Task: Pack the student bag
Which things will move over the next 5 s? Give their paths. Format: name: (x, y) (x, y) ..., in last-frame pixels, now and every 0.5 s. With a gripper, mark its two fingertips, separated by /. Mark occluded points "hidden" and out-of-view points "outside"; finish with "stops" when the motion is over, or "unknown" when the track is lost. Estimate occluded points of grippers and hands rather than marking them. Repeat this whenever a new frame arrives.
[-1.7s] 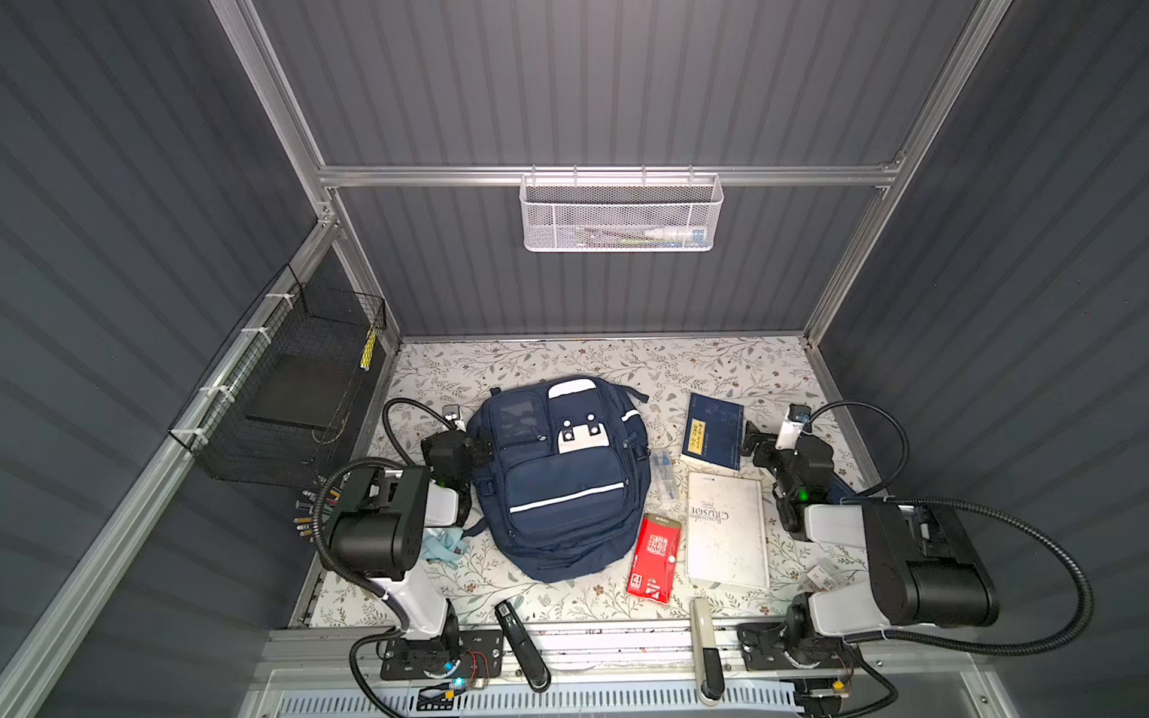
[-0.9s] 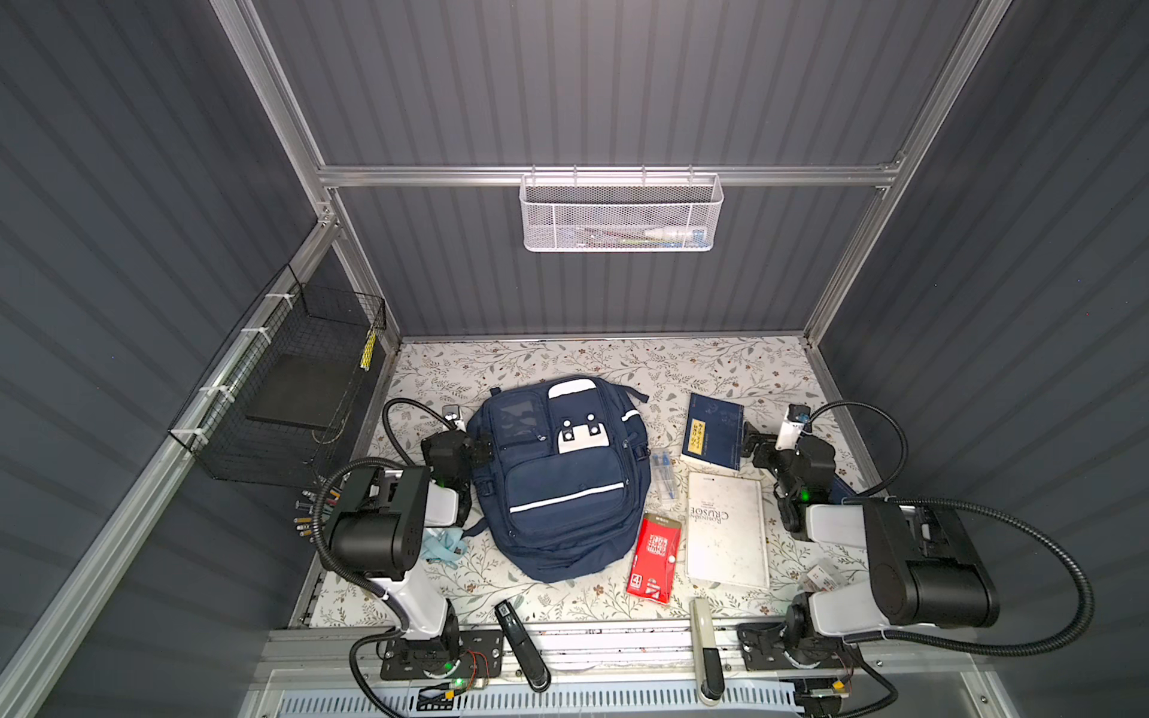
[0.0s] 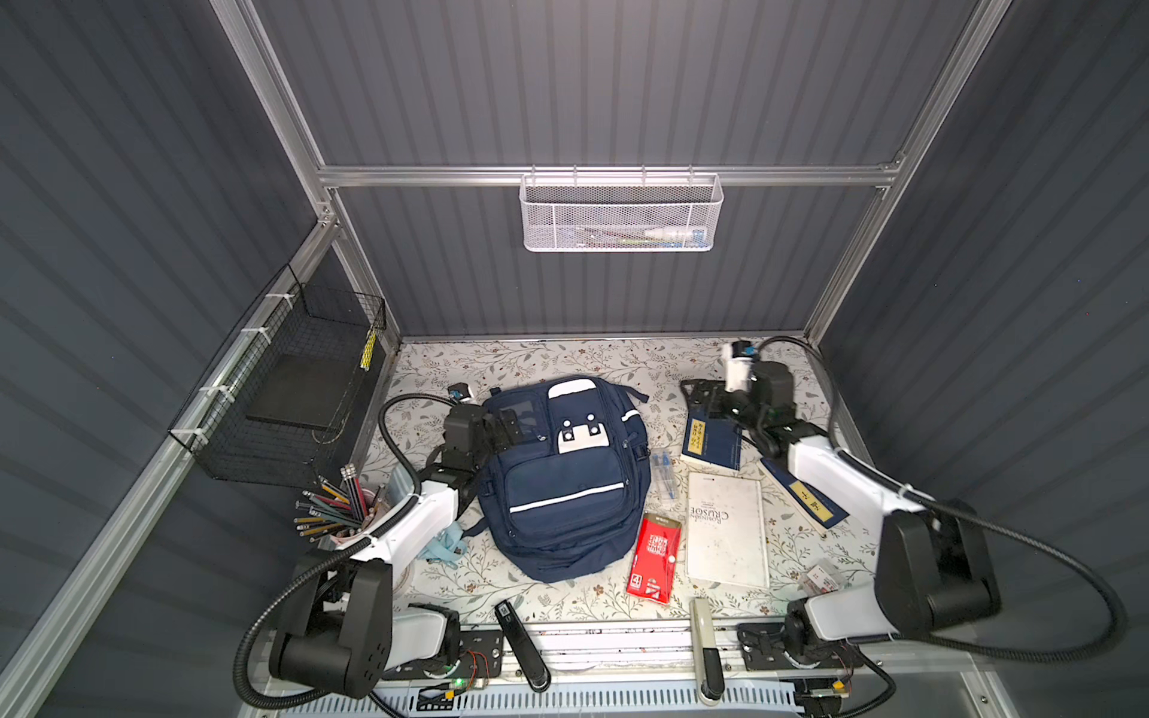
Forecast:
navy backpack: (560, 476) (555, 457) (552, 444) (550, 438) (548, 432) (552, 420) (556, 409) stops
light blue pouch: (424, 517) (428, 505) (422, 492) (403, 477) (386, 463) stops
robot's left gripper: (472, 427)/(511, 413) (502, 449)/(521, 439) (511, 389)/(531, 378) (503, 412)/(532, 397) (527, 452)/(550, 441) (531, 418)/(556, 408) (521, 469)/(543, 462) (546, 495)/(569, 491) (559, 473)/(586, 471) (564, 469)/(565, 469) (520, 469)/(521, 469)
robot's right gripper: (682, 384)/(717, 385) (619, 425)/(636, 425) (606, 457)/(624, 453) (620, 449)/(632, 424) (615, 456)/(616, 443) (604, 454)/(604, 449) (604, 473)/(606, 452) (599, 461)/(599, 459) (592, 461)/(592, 460) (598, 458)/(598, 457) (601, 451)/(603, 444)

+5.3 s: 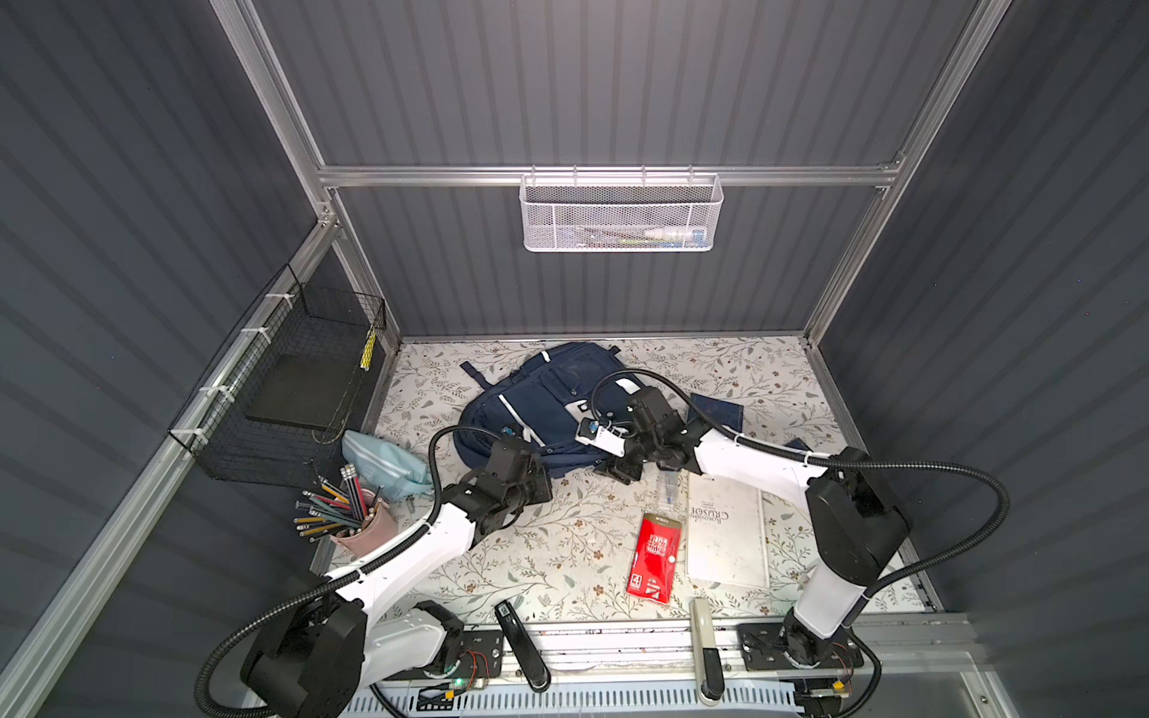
navy backpack: (549, 409) (553, 411) (564, 415) (573, 419) (574, 420) (573, 419) (566, 417) (563, 425) stops
robot's left gripper: (543, 477)/(544, 476) (547, 475)/(548, 474) (491, 461)/(492, 461) (523, 473)/(525, 472) (518, 476)/(519, 475) (495, 450)/(495, 450) (530, 472)/(530, 472) (534, 479)/(535, 479) (502, 463)/(503, 463) (543, 474)/(544, 473) (536, 476)/(537, 476)
robot's right gripper: (595, 472)/(601, 442) (563, 462)/(564, 460) (577, 460)/(577, 459) (563, 472)/(571, 442) (534, 467)/(534, 466) (546, 458)/(546, 455) (556, 471)/(562, 442) (550, 469)/(550, 467) (559, 458)/(560, 454) (562, 479)/(569, 449) (548, 473)/(549, 471)

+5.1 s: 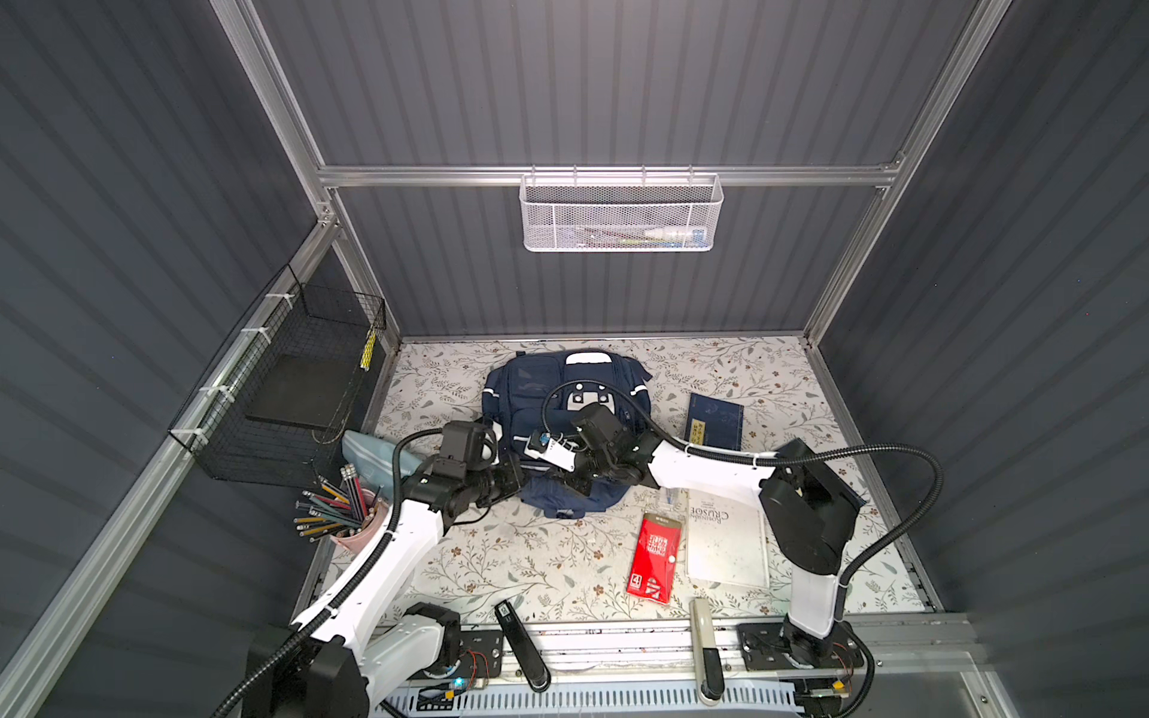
navy backpack: (566, 429) (580, 420) (542, 418) (527, 421) (533, 418) (550, 414) stops
white book: (727, 530) (727, 530) (727, 530) (727, 530) (727, 530) (727, 530) (727, 530) (727, 530) (727, 530) (724, 521) (721, 505)
robot's left gripper: (526, 475)/(527, 475) (524, 456)/(525, 456) (554, 487)/(555, 487) (560, 488)/(561, 487) (502, 480)/(503, 480) (486, 463)/(508, 453) (573, 453)/(613, 452) (679, 513)/(707, 518) (687, 518)/(713, 522) (686, 507)/(710, 509) (684, 504)/(705, 504)
robot's right gripper: (547, 474)/(548, 472) (567, 454)/(567, 451) (586, 459)/(593, 433) (564, 481)/(565, 469) (583, 468)/(583, 465) (582, 478)/(586, 457) (664, 447)/(698, 439) (733, 488)/(767, 509) (733, 503)/(766, 524) (728, 492)/(753, 511) (735, 470)/(747, 481)

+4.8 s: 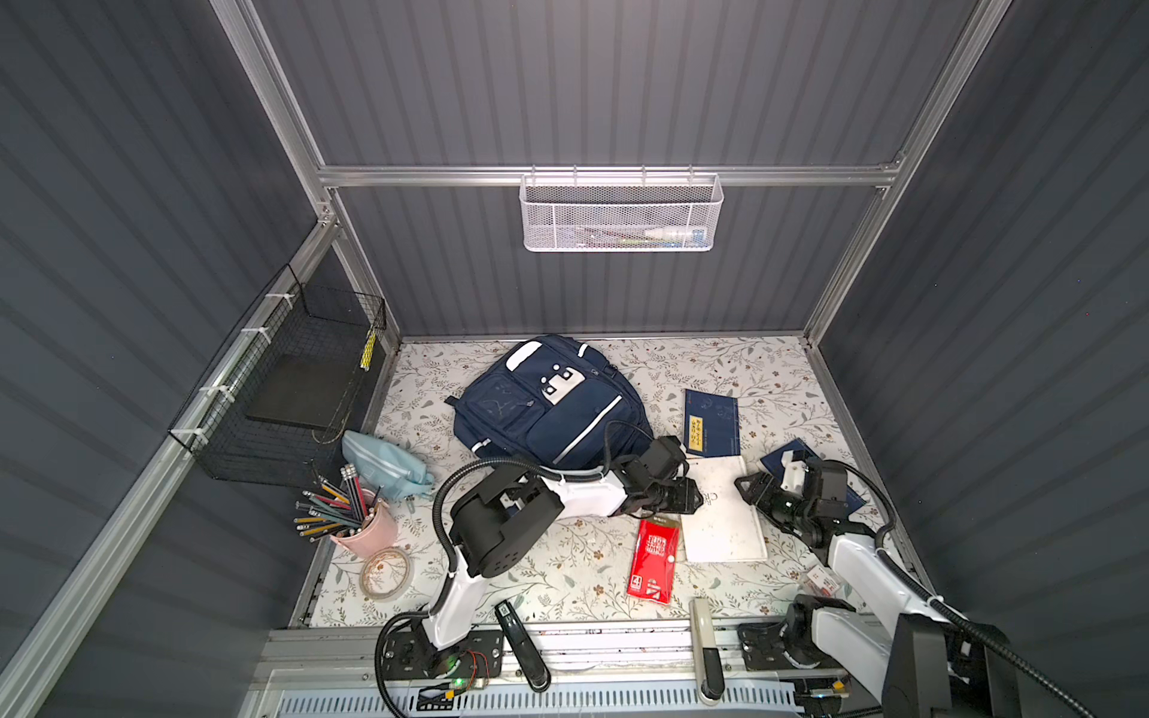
white book: (720, 510) (723, 499) (725, 494) (727, 502) (717, 505) (716, 503) (722, 486) (718, 456) (665, 437) (612, 419) hidden
robot's left gripper: (684, 504)/(704, 505) (684, 504)/(707, 504) (685, 503)/(711, 503) (689, 503)/(697, 501) (686, 484)/(701, 482) (692, 481)/(692, 480) (691, 476)/(718, 477) (604, 418)/(631, 425) (599, 426)/(600, 427) (574, 378)/(575, 378) (578, 374)/(579, 374)
robot's right gripper: (733, 482)/(750, 496) (733, 461)/(743, 469) (732, 458)/(741, 466) (738, 469)/(749, 478) (726, 497)/(743, 512) (721, 504)/(729, 512) (732, 492)/(736, 496) (735, 450)/(739, 454) (709, 442)/(712, 446) (626, 419)/(629, 422) (557, 392)/(560, 395)

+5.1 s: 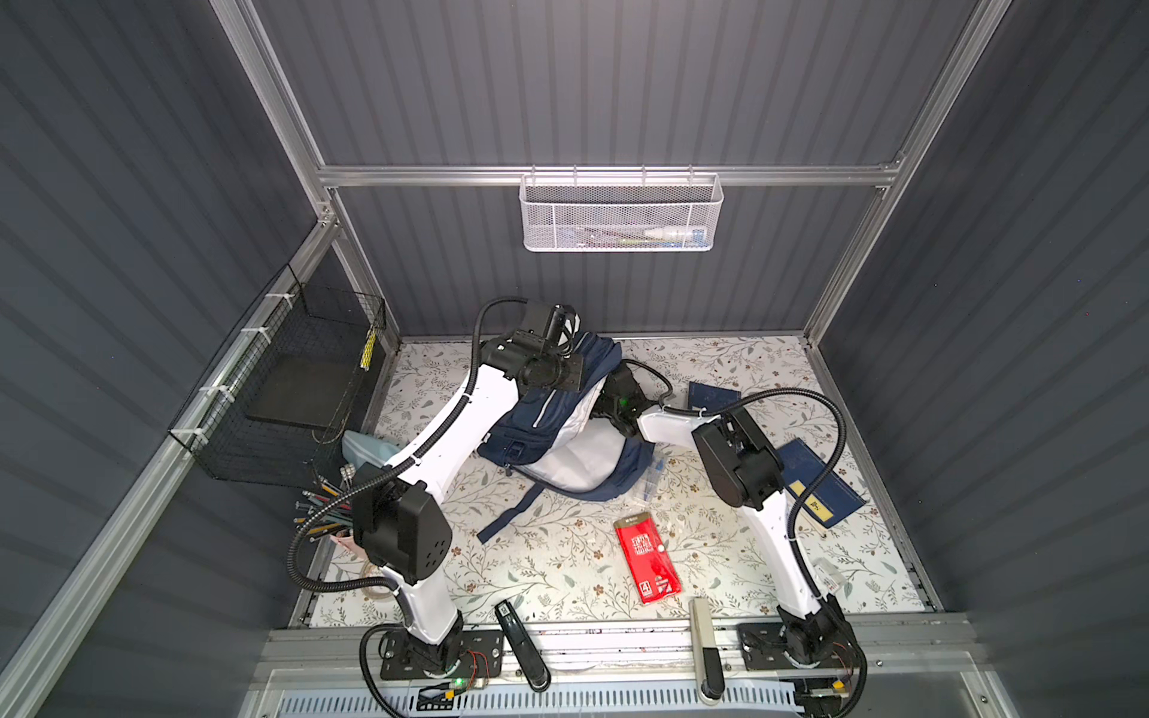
robot's left gripper: (578, 374)/(579, 374) (579, 390)/(580, 390) (571, 403)/(598, 403) (665, 409)/(698, 410) (679, 419)/(702, 418) (687, 421)/(700, 418) (696, 425)/(698, 425) (704, 415)/(706, 414) (679, 425)/(694, 420) (642, 409)/(665, 408) (580, 433)/(613, 445)
robot's right gripper: (552, 387)/(555, 391) (593, 400)/(610, 414) (682, 416)/(713, 430) (725, 409)/(753, 431) (727, 417)/(746, 434) (723, 418)/(734, 432) (722, 415)/(733, 434) (722, 413)/(730, 430) (729, 410)/(730, 412) (734, 403)/(735, 405) (723, 416)/(724, 418)

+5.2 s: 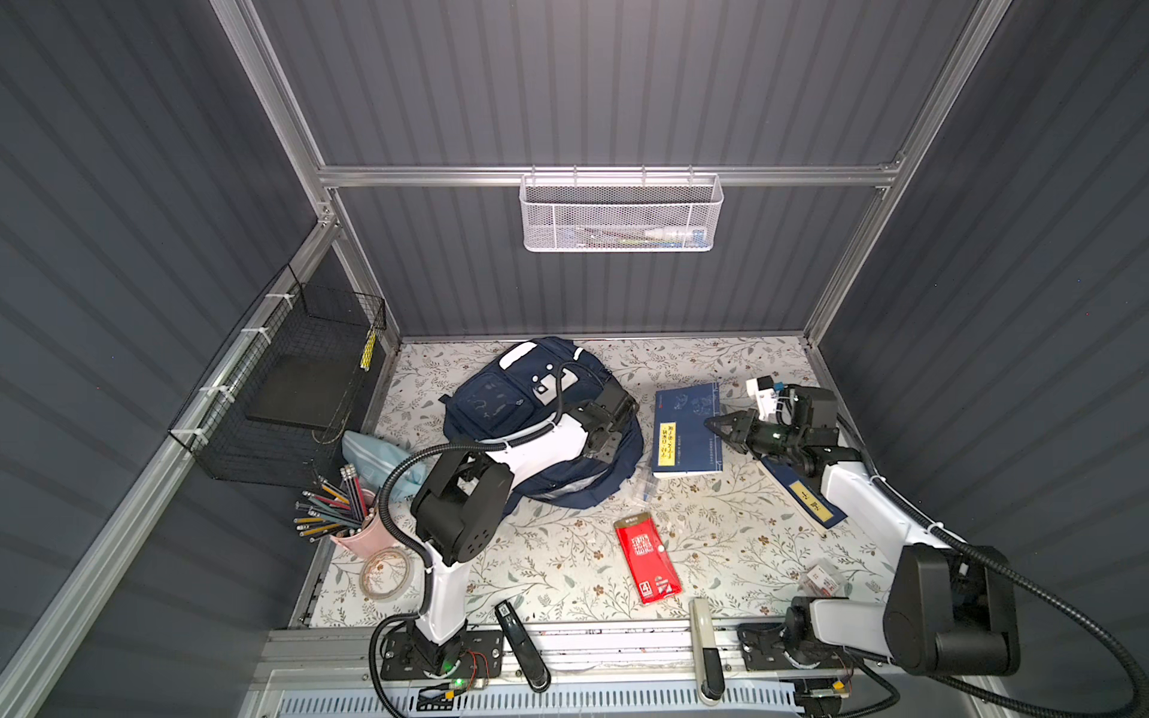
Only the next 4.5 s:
blue notebook with yellow label: (688, 431) (623, 434) (585, 407) hidden hidden hidden hidden hidden hidden hidden
blue notebook with yellow label: (812, 483) (812, 483) (812, 483) (812, 483) (812, 483) (812, 483) (812, 483) (812, 483) (812, 483) (780, 492)
robot's left gripper: (591, 439)/(597, 442) (569, 375)/(569, 375) (569, 370)/(569, 370) (574, 366)/(575, 366) (581, 378)/(582, 378) (609, 400)/(646, 407) (674, 440)/(707, 451) (693, 454)/(724, 464) (694, 459)/(725, 469) (698, 470)/(728, 478)
robot's right gripper: (705, 423)/(707, 425) (642, 426)/(643, 428) (592, 386)/(593, 388) (553, 386)/(557, 389) (594, 401)/(611, 412) (740, 409)/(768, 432) (797, 445)/(834, 467) (799, 459)/(835, 480) (802, 452)/(836, 472) (779, 462)/(805, 480)

